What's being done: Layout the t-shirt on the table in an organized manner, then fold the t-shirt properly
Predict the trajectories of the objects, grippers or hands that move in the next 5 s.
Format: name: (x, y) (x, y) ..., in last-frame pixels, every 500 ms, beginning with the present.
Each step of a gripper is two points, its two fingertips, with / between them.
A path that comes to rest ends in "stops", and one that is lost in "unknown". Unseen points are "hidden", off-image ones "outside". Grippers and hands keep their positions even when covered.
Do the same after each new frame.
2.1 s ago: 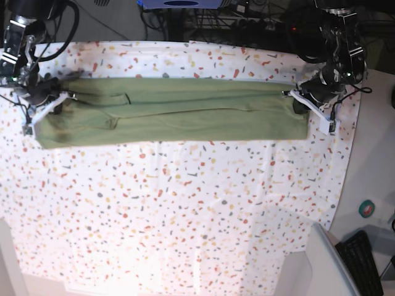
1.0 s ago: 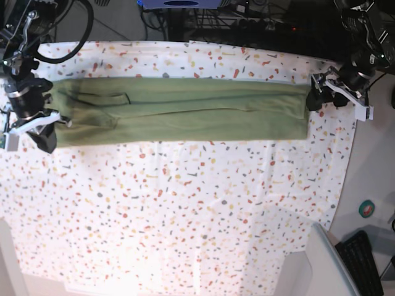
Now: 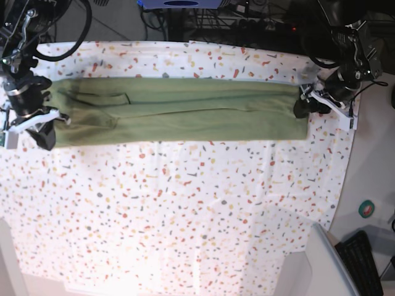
green t-shirt: (172, 111) (178, 112) (171, 112) (155, 111) (147, 111) stops
robot's left gripper: (315, 111)/(298, 114) (315, 110)/(313, 110) (276, 124)/(274, 123) (197, 121)/(195, 120) (188, 109)/(186, 107) (180, 116)/(178, 115) (180, 117)/(178, 116) (178, 125)/(175, 124) (176, 123)/(174, 123) (177, 118)/(175, 117) (177, 118)/(175, 117)
robot's right gripper: (45, 151)/(44, 151) (52, 140)/(51, 139) (59, 140)/(50, 136) stops

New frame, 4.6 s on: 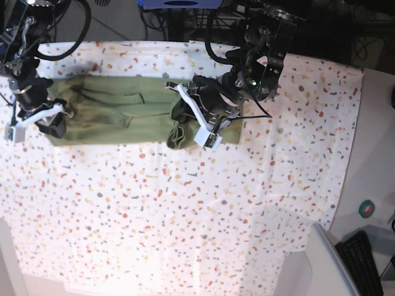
robot's left gripper: (177, 118)/(175, 117) (177, 119)/(175, 118) (169, 112)/(151, 102) (219, 121)/(205, 115) (235, 109)/(235, 109) (287, 105)/(287, 105) (229, 116)/(229, 116) (252, 101)/(252, 101) (241, 105)/(240, 105) (252, 115)/(252, 115) (243, 112)/(242, 112)
robot's right gripper: (56, 139)/(47, 135) (56, 139)/(47, 135) (56, 139)/(47, 135) (58, 139)/(49, 135) (148, 117)/(148, 117) (176, 123)/(176, 123) (173, 110)/(173, 110) (173, 109)/(173, 109) (173, 108)/(173, 108) (181, 131)/(181, 131) (155, 138)/(155, 138)

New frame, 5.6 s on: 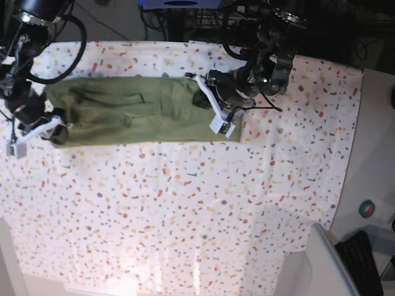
green t-shirt: (145, 110) (146, 116) (147, 119) (146, 119) (139, 121) (130, 124) (131, 124) (131, 125) (135, 126) (146, 128) (146, 131)
robot's left gripper: (197, 103)/(196, 103) (211, 117)/(211, 116) (277, 137)/(276, 137) (264, 128)/(264, 128) (240, 120)/(240, 120) (207, 109)/(207, 109) (206, 117)/(206, 117) (199, 118)/(198, 118) (200, 118)/(200, 118) (201, 122)/(201, 122) (194, 128)/(194, 128)
robot's right gripper: (59, 146)/(49, 141) (42, 128)/(33, 117) (58, 114)/(49, 106) (71, 116)/(61, 108) (78, 116)/(70, 110) (57, 115)/(56, 114) (48, 133)/(46, 133) (75, 134)/(73, 135) (101, 138)/(99, 139) (135, 137)/(133, 138) (133, 137)/(132, 139)

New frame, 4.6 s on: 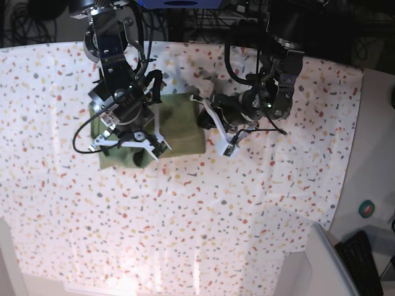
robot's left gripper: (200, 125)/(200, 125) (195, 125)/(195, 125) (196, 126)/(196, 126) (196, 125)/(196, 125) (223, 129)/(223, 129) (282, 117)/(282, 117) (282, 117)/(282, 117) (276, 107)/(276, 107) (300, 99)/(300, 99) (317, 90)/(317, 90) (310, 91)/(310, 91)
robot's right gripper: (136, 132)/(135, 134) (135, 137)/(133, 139) (155, 136)/(153, 138) (155, 139)/(154, 141) (156, 142)/(154, 143) (163, 130)/(151, 144) (195, 138)/(178, 156) (157, 157)/(156, 158) (201, 149)/(196, 152) (211, 145)/(189, 162) (198, 160)/(197, 160)

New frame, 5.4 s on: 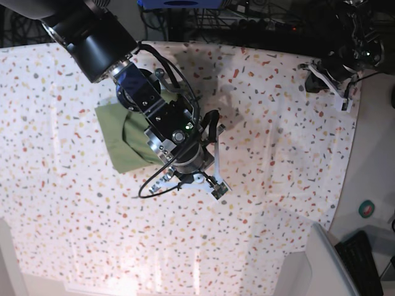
green t-shirt: (151, 128) (149, 131) (147, 134) (147, 134) (146, 137) (146, 137) (146, 137) (147, 136) (152, 134) (157, 131) (159, 128)
robot's left gripper: (305, 91)/(305, 91) (220, 113)/(220, 113) (189, 103)/(189, 103) (190, 103)/(190, 103) (242, 98)/(242, 98) (243, 104)/(243, 104) (245, 101)/(245, 101) (245, 102)/(245, 102) (242, 105)/(241, 105) (212, 116)/(212, 116) (226, 114)/(226, 114)
robot's right gripper: (198, 177)/(198, 178) (196, 171)/(195, 172) (191, 185)/(191, 185) (197, 172)/(196, 173) (192, 197)/(179, 205) (173, 135)/(158, 142) (179, 124)/(164, 131) (171, 126)/(170, 127) (173, 120)/(172, 120) (187, 116)/(185, 116) (205, 114)/(195, 119)

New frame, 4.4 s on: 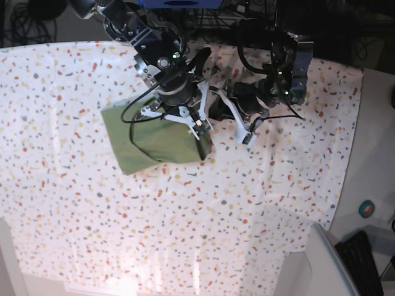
green t-shirt: (157, 131) (158, 129) (159, 127) (160, 127) (165, 130) (165, 130) (163, 129) (163, 128) (161, 128) stops
robot's left gripper: (212, 116)/(212, 116) (215, 113)/(215, 113) (230, 139)/(229, 139) (167, 132)/(167, 132) (174, 129)/(174, 129) (187, 139)/(187, 139) (189, 134)/(189, 134) (207, 140)/(207, 140) (193, 135)/(193, 135) (191, 136)/(191, 136) (195, 139)/(195, 139)
robot's right gripper: (188, 116)/(187, 117) (197, 117)/(196, 118) (132, 159)/(119, 162) (65, 146)/(64, 146) (72, 139)/(71, 139) (152, 167)/(152, 167) (150, 152)/(149, 152) (139, 158)/(138, 158) (125, 162)/(125, 162) (116, 172)/(115, 172) (118, 143)/(118, 143)

